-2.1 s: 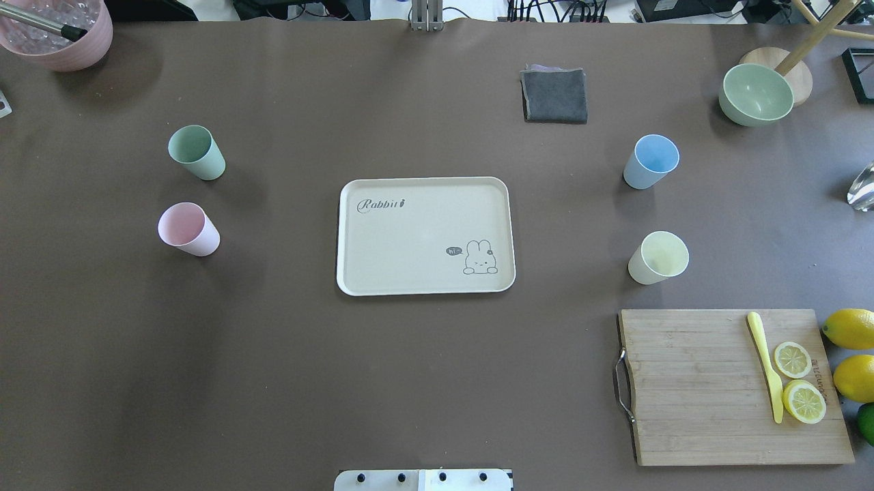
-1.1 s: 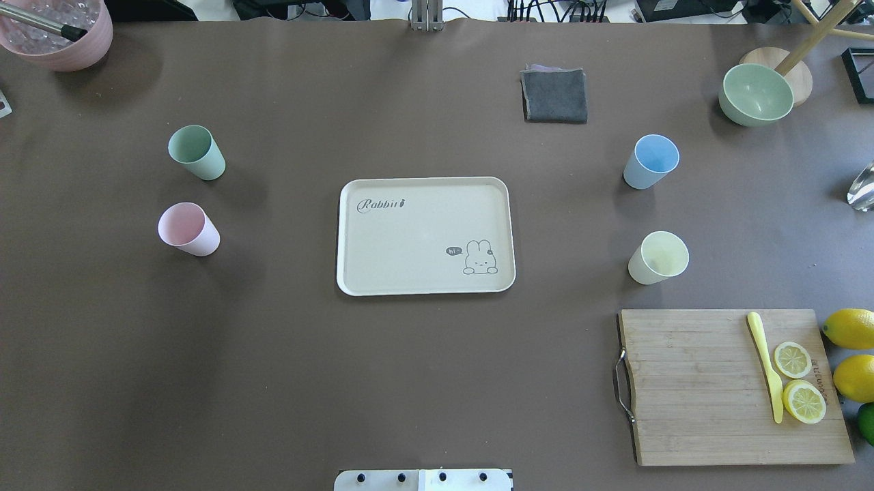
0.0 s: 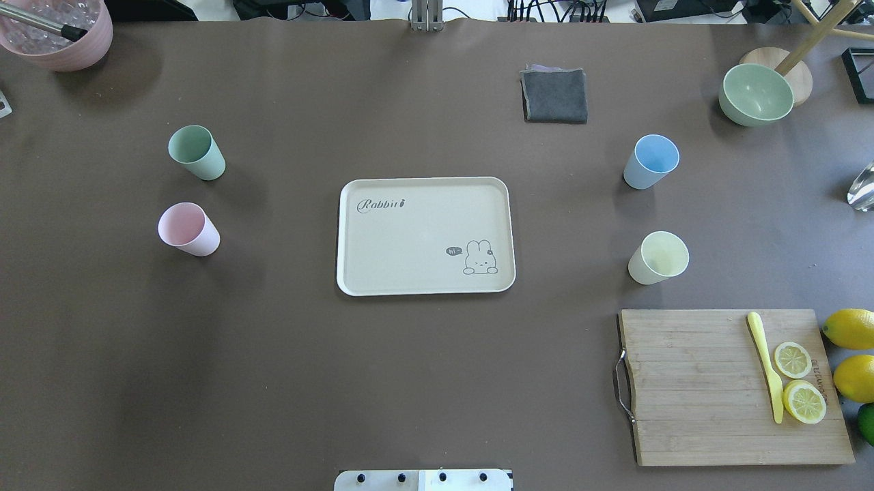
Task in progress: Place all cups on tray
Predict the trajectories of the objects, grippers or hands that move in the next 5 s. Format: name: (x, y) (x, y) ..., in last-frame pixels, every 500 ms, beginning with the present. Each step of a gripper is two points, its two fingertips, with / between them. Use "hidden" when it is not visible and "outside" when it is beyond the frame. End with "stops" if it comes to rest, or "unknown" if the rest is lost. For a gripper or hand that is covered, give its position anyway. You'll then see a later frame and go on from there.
green cup: (197, 151) (197, 151) (197, 151) (197, 151) (197, 151) (197, 151) (198, 151) (226, 149) (278, 145) (329, 141) (389, 212)
robot's left gripper: outside outside outside (23, 106)/(66, 117) (113, 126)/(156, 137) (152, 136)/(180, 143) (169, 135)/(188, 140) (193, 132)/(193, 132) (257, 107)/(258, 107) (332, 152)/(333, 152) (366, 211)/(367, 211)
robot's right gripper: outside outside (863, 164)/outside (767, 161)/(821, 160) (728, 165)/(782, 164) (716, 168)/(769, 166) (714, 170)/(767, 167) (713, 175)/(765, 172) (705, 173)/(753, 170) (681, 155)/(722, 155) (666, 143)/(706, 145)

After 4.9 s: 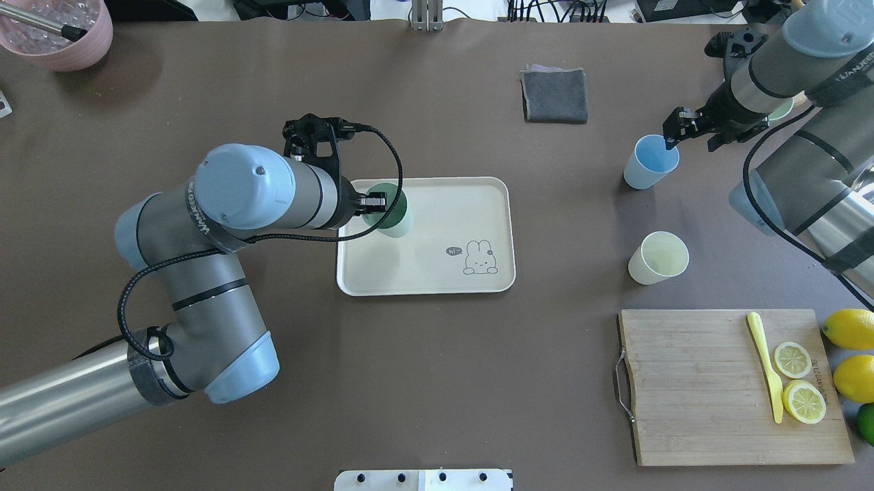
green cup: (389, 210) (388, 217) (380, 220) (369, 200) (362, 186) (360, 193) stops
blue cup: (651, 161) (651, 161) (651, 161) (651, 161) (649, 161) (640, 157) (620, 150) (546, 171) (479, 200) (473, 209) (474, 207)
robot's left gripper: (364, 204)/(365, 204) (363, 220)/(364, 220) (357, 217)/(358, 217) (346, 181)/(346, 181) (342, 182)/(342, 182) (336, 177)/(360, 178) (282, 138)/(334, 137) (182, 124)/(236, 137) (129, 142)/(181, 159) (116, 160)/(166, 177) (136, 196)/(184, 211)
robot's right gripper: (669, 145)/(708, 147) (662, 149)/(700, 151) (659, 157)/(686, 159) (660, 160)/(675, 161) (661, 161)/(673, 162) (660, 157)/(661, 157) (623, 148)/(624, 148) (531, 177)/(532, 178) (495, 206)/(496, 206) (473, 203)/(492, 208) (476, 166)/(528, 181)

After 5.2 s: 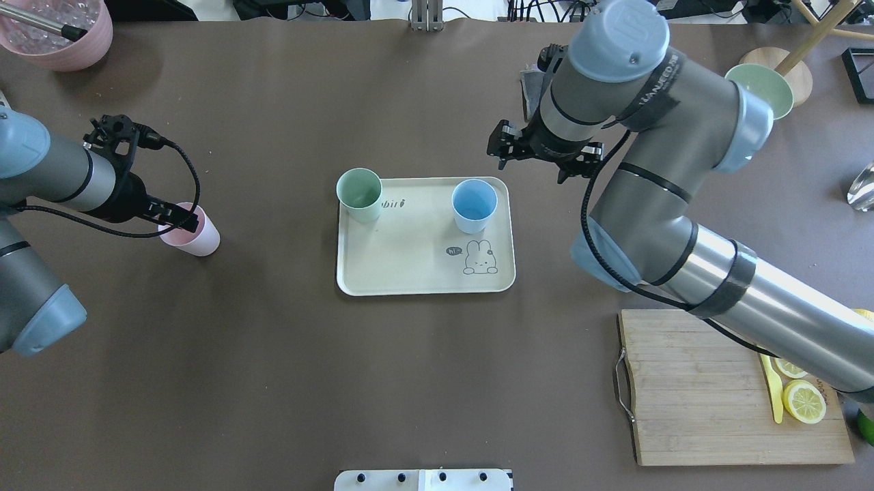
pink cup: (188, 229) (196, 226) (232, 212) (270, 207) (303, 219) (339, 231) (361, 238) stops
pale yellow cup: hidden (658, 258) (658, 258) (658, 258) (658, 258) (658, 258) (658, 258) (647, 255) (598, 236) (535, 236) (495, 244)
robot's left gripper: (148, 211)/(193, 225) (175, 225)/(185, 228) (210, 206)/(211, 206) (292, 225)/(294, 225) (333, 237)/(335, 237) (340, 230)/(358, 232) (308, 189)/(363, 192) (278, 158)/(333, 160) (241, 145)/(295, 151) (151, 124)/(202, 139) (126, 120)/(177, 135)
robot's right gripper: (502, 165)/(556, 178) (575, 163)/(632, 171) (646, 198)/(703, 201) (677, 223)/(731, 224) (691, 230)/(744, 231) (686, 235)/(738, 237) (673, 256)/(716, 258) (671, 263)/(677, 263) (622, 237)/(625, 237) (553, 242)/(556, 243) (508, 250)/(510, 251)

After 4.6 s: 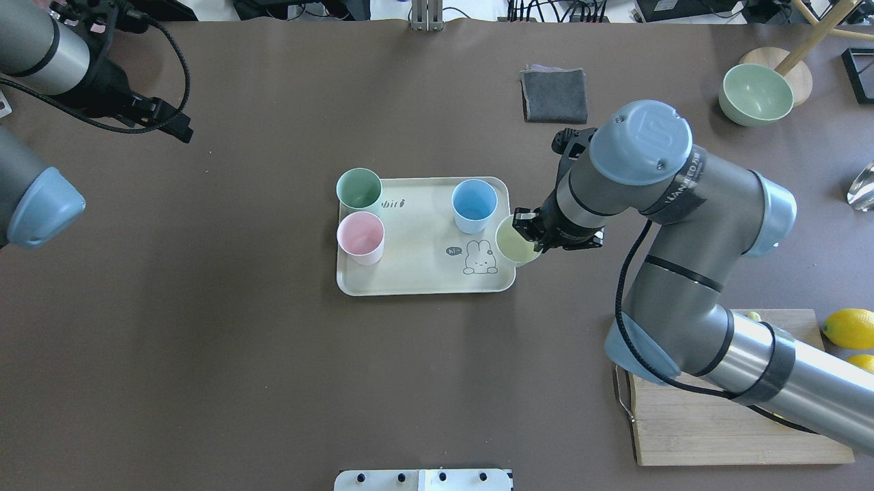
pale yellow cup: (519, 240) (491, 245) (488, 250) stops
robot's left gripper: (138, 121)/(189, 137) (126, 120)/(177, 135) (120, 117)/(171, 132) (19, 132)/(69, 148) outside outside outside outside stops
robot's right gripper: (538, 246)/(540, 246) (504, 251)/(507, 252) (493, 228)/(526, 236) (562, 173)/(618, 178) (714, 152)/(770, 143) (867, 163)/outside outside outside stops

